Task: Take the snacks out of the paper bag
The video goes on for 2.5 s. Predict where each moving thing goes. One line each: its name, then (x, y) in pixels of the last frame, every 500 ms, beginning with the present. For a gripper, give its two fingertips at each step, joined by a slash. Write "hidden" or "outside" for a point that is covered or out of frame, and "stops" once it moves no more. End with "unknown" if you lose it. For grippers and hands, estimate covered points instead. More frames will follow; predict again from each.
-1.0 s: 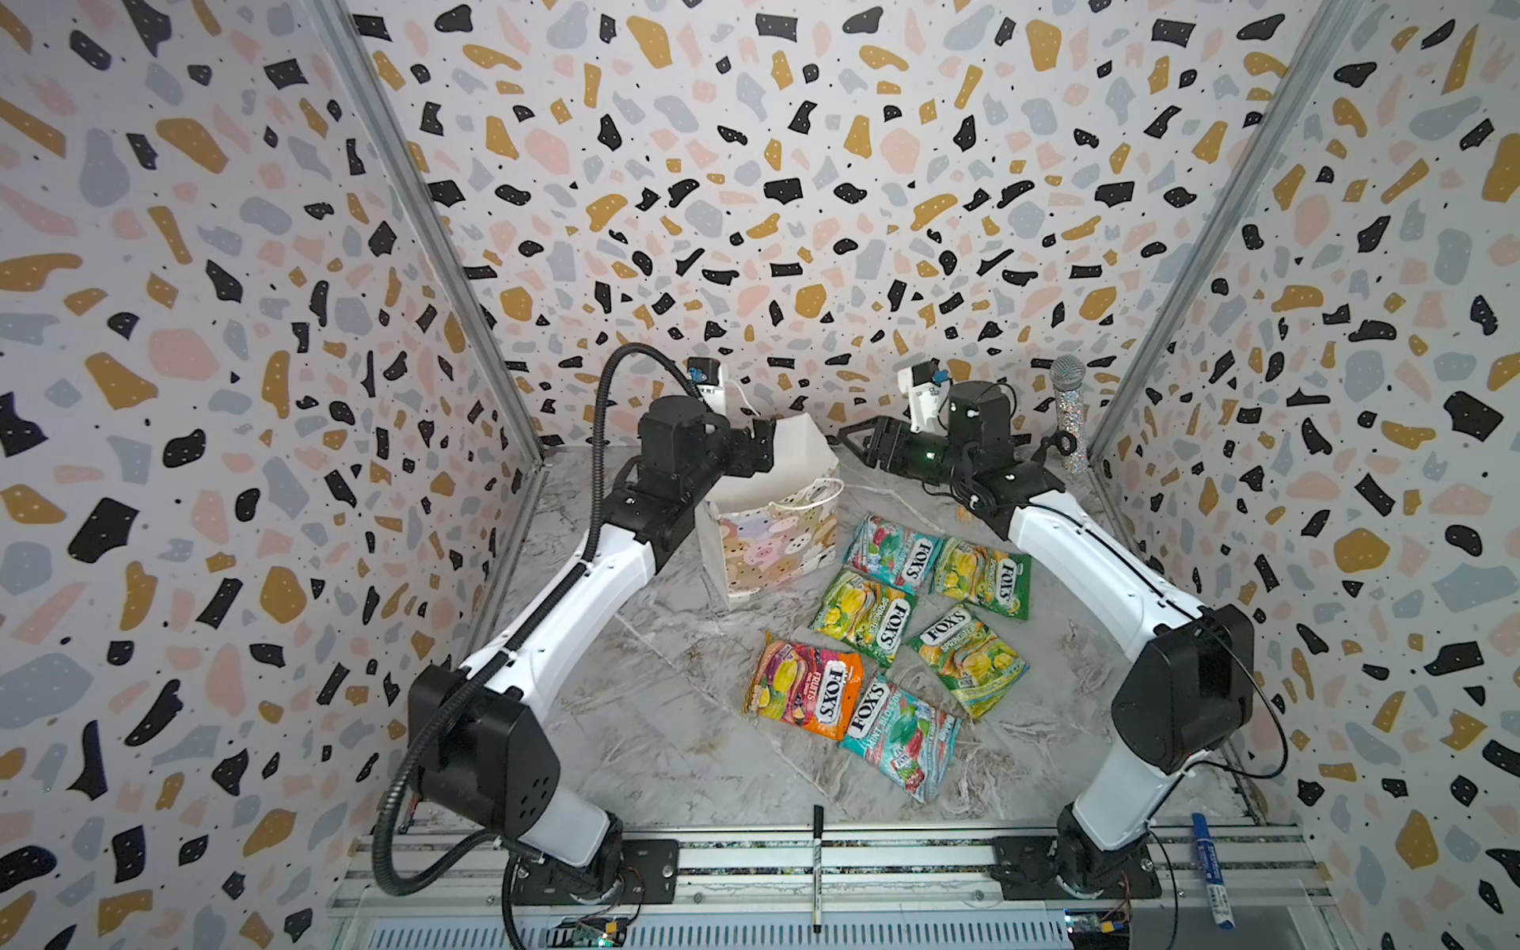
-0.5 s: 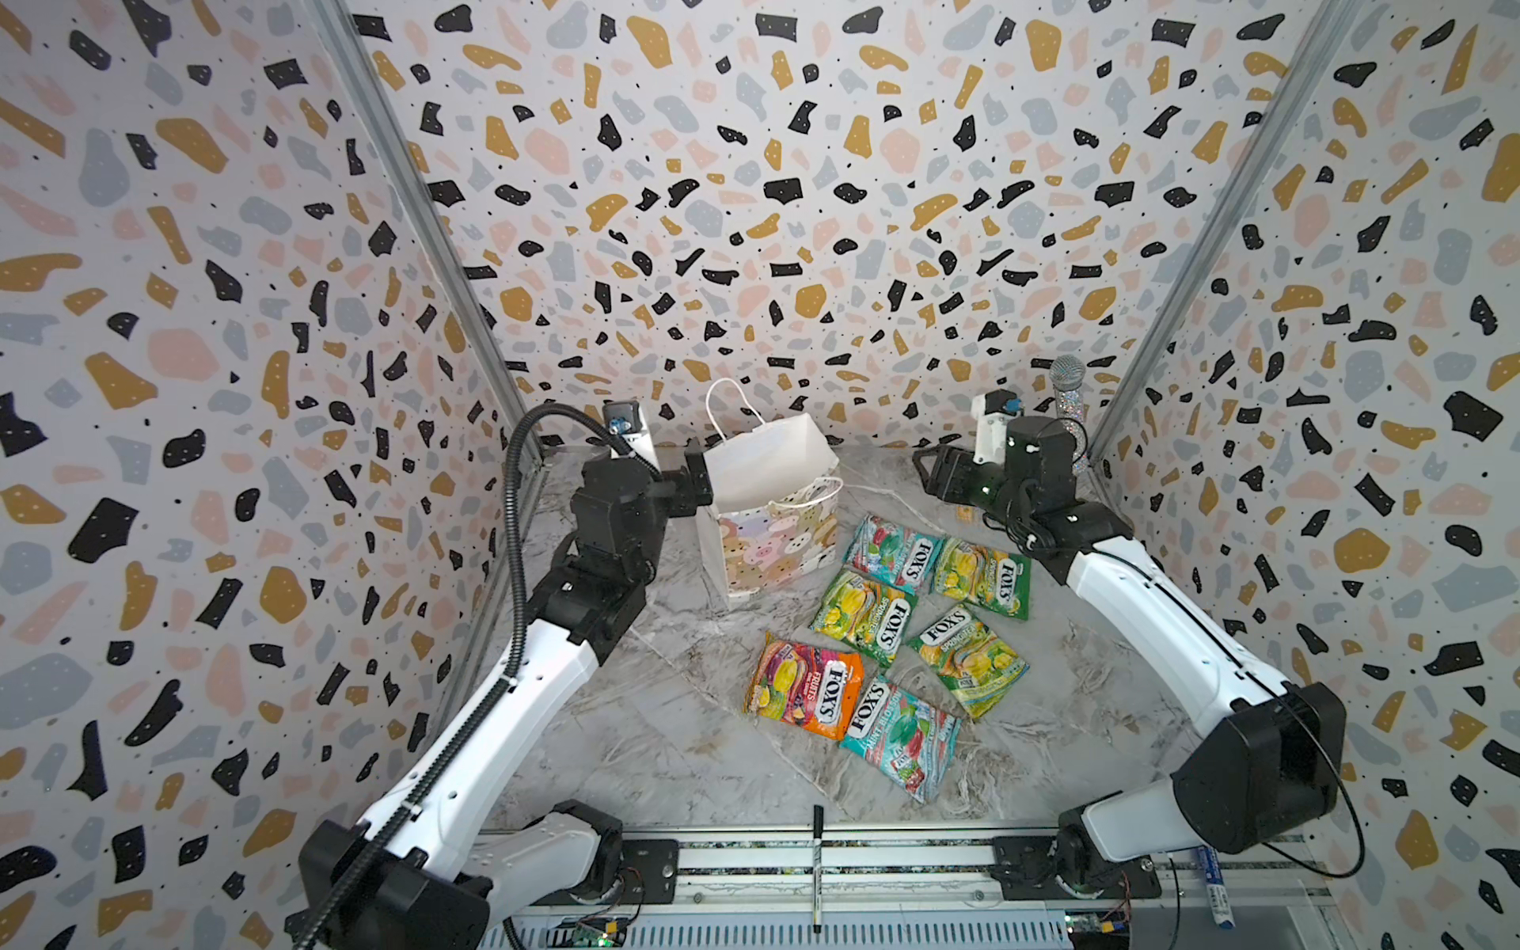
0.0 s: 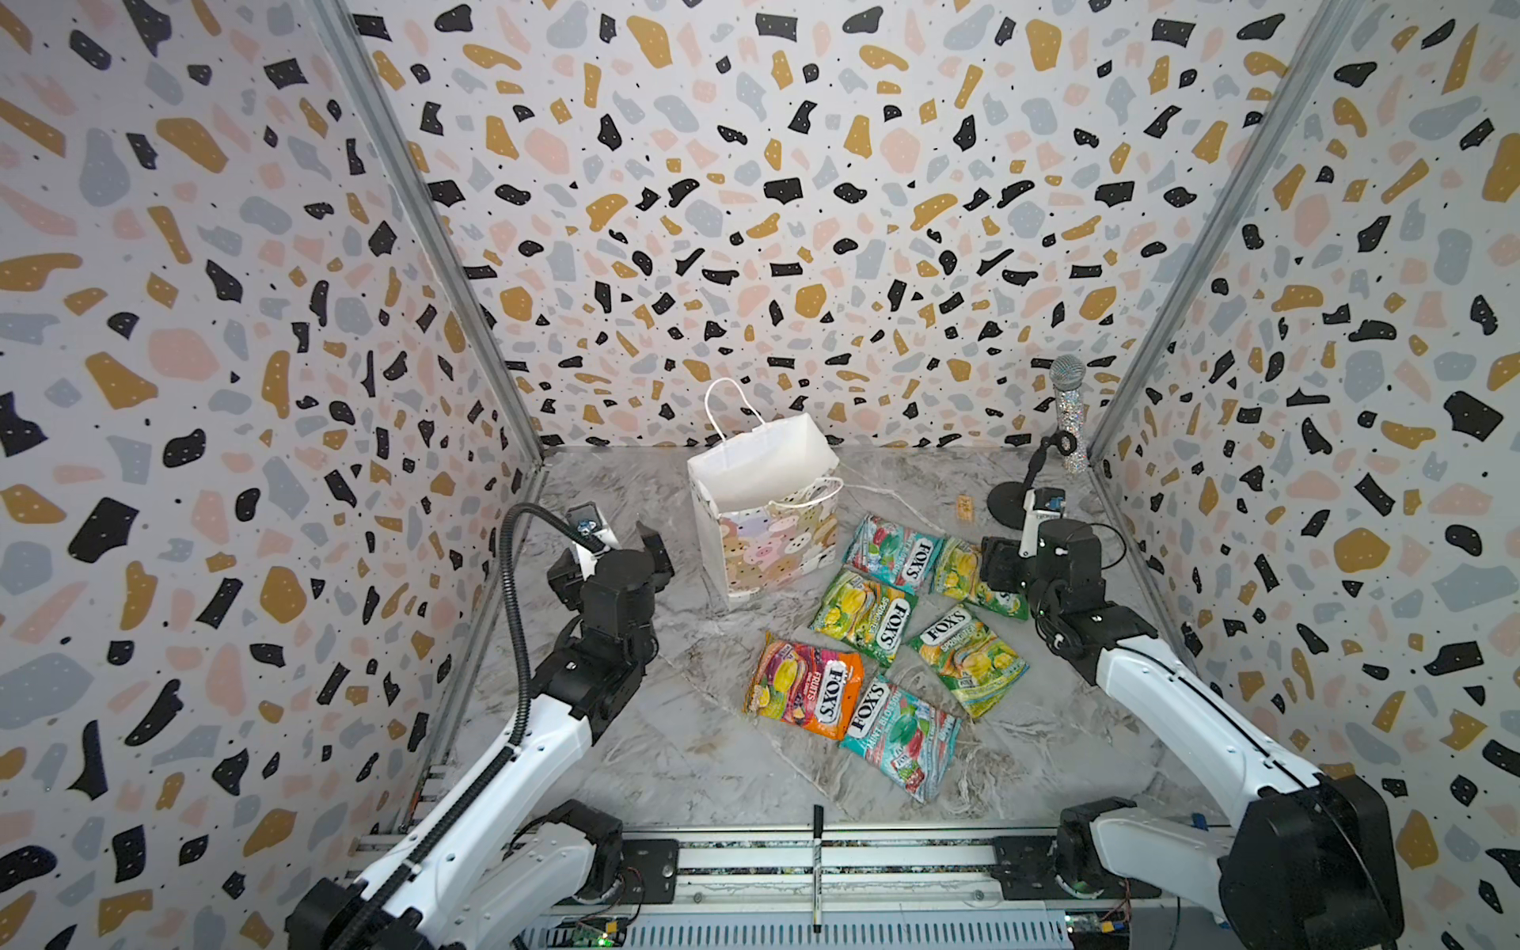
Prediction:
robot's left gripper: (574, 550)/(639, 526) (561, 606)/(623, 579) (552, 619)/(616, 597) (565, 606)/(630, 590) stops
robot's right gripper: (985, 541)/(1025, 546) (1021, 583)/(1065, 591) (1028, 594)/(1073, 602) (1024, 583)/(1070, 589) (1007, 579)/(1068, 585) (1007, 579)/(1068, 585)

